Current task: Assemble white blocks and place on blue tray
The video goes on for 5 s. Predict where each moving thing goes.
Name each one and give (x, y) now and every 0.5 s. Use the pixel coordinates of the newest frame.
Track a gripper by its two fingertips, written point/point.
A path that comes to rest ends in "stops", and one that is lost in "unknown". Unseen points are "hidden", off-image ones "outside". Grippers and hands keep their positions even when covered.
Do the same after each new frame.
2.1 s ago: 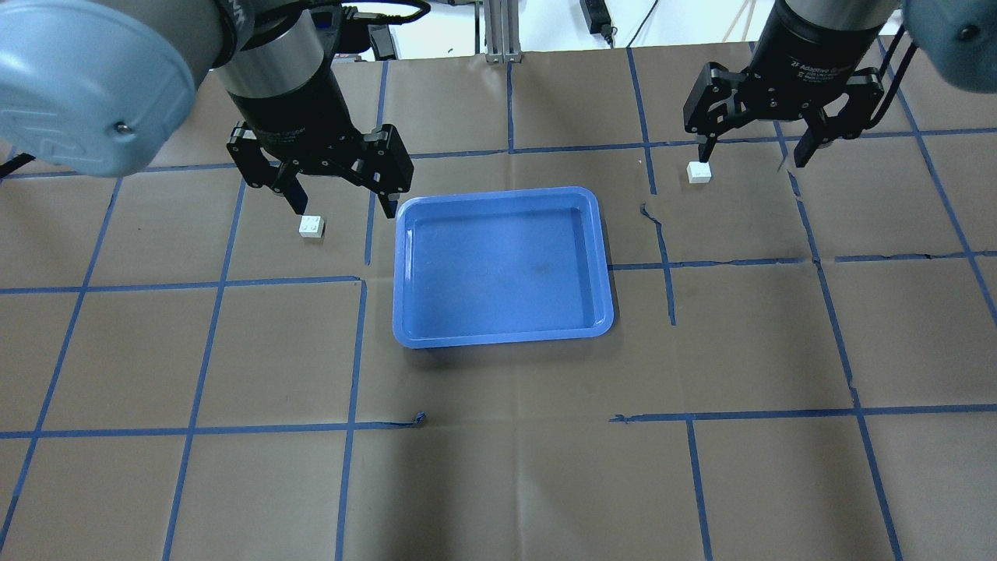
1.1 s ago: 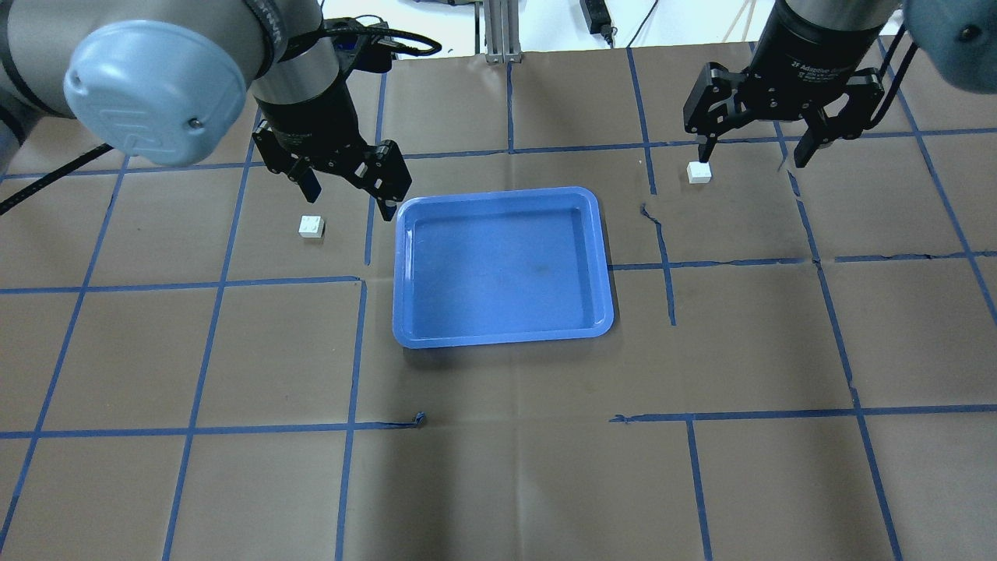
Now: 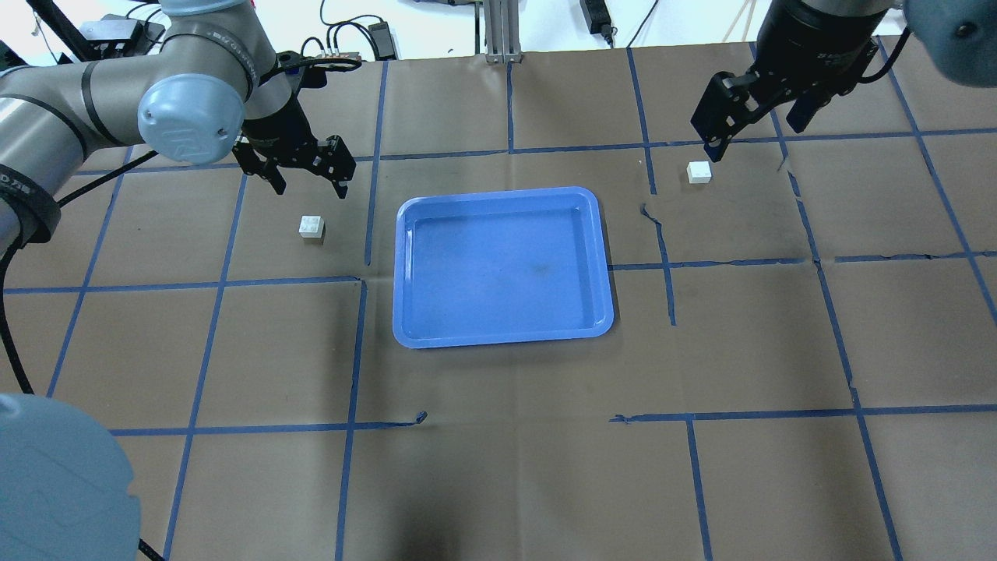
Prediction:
small white block: (312, 228) (312, 228) (312, 228) (312, 228) (312, 228) (316, 223) (321, 216) (348, 214) (420, 226) (482, 255) (496, 277)
robot's left gripper: (285, 190)/(341, 193) (282, 190)/(332, 194) (291, 207)/(338, 211) (291, 212)/(334, 216) (296, 223)/(330, 227) (302, 225)/(323, 228) (304, 216)/(319, 224) (347, 207)/(354, 223) (426, 213)/(428, 231) (486, 244)/(485, 263) (498, 264)/(497, 283)
robot's right gripper: (713, 155)/(788, 129) (721, 156)/(769, 106) (735, 145)/(739, 84) (757, 114)/(746, 58) (791, 119)/(768, 68) (770, 140)/(751, 94) (742, 164)/(727, 121) (722, 174)/(714, 131) (710, 187)/(704, 144) (707, 193)/(700, 153) (705, 186)/(700, 155)

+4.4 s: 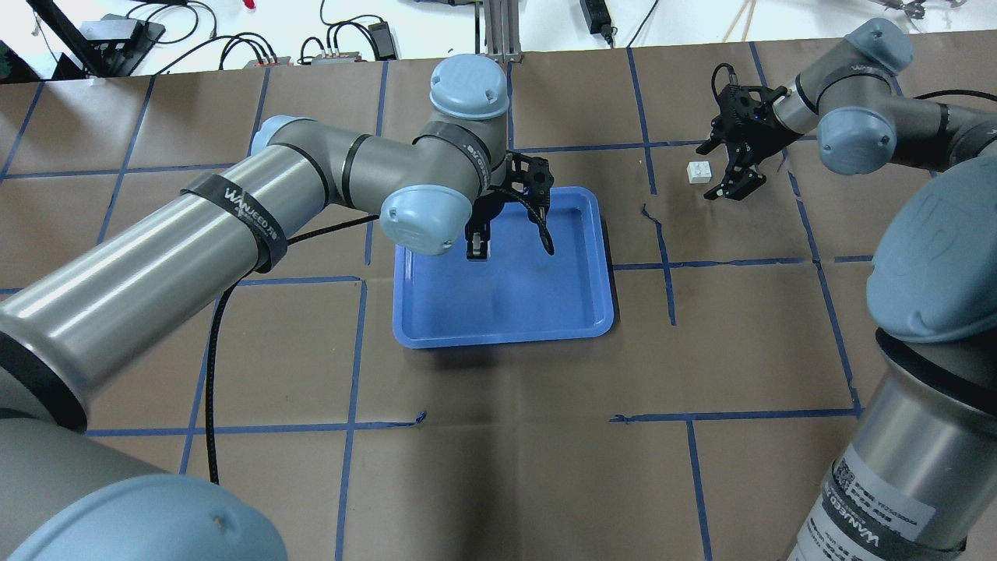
small white block: (478, 249) (495, 275) (497, 283) hidden (497, 284) stops
small white block: (699, 173) (699, 173) (699, 170) (710, 155) (724, 143) (726, 152) (673, 181) (601, 215) (564, 237) (546, 252) (528, 267)
robot's left gripper: (478, 237)/(478, 256) (496, 261)/(495, 280) (499, 268)/(498, 287) (497, 268)/(496, 298) (495, 259)/(494, 293) (462, 239)/(464, 281) (367, 241)/(385, 298) (296, 238)/(364, 274) (244, 218)/(327, 226) (225, 220)/(310, 233) (203, 214)/(289, 230)
robot's right gripper: (707, 194)/(701, 153) (705, 187)/(700, 155) (703, 178)/(701, 162) (713, 163)/(710, 146) (729, 152)/(726, 134) (733, 158)/(730, 139) (693, 209)/(689, 187) (608, 230)/(606, 209) (551, 254)/(552, 234) (542, 269)/(544, 249) (529, 278)/(530, 259)

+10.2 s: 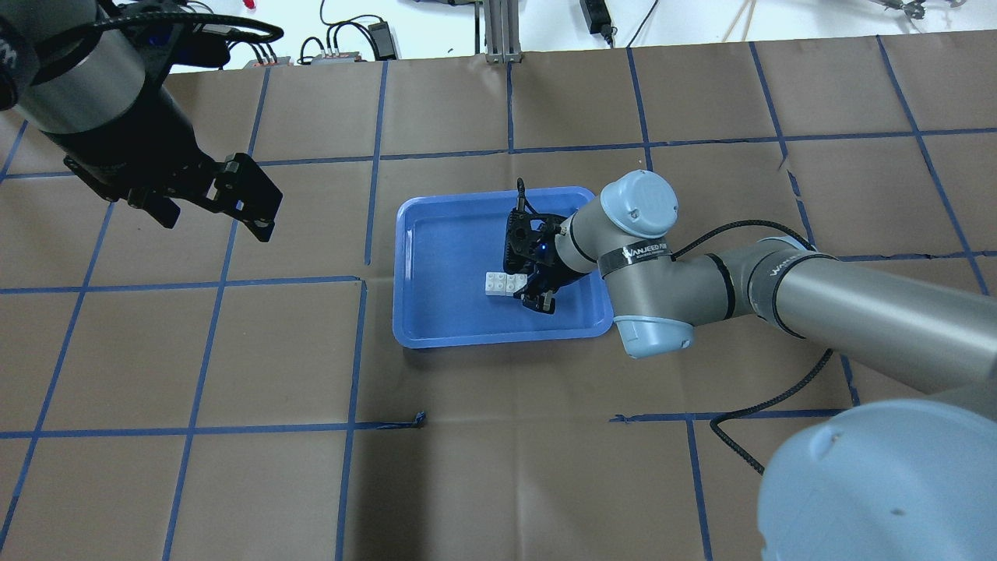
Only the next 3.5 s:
robot's right gripper: (520, 295)/(521, 276) (519, 296)/(521, 274) (519, 302)/(522, 267) (526, 300)/(531, 250) (547, 274)/(555, 225) (595, 234)/(628, 192) (657, 208)/(723, 191) (683, 171)/(763, 168)

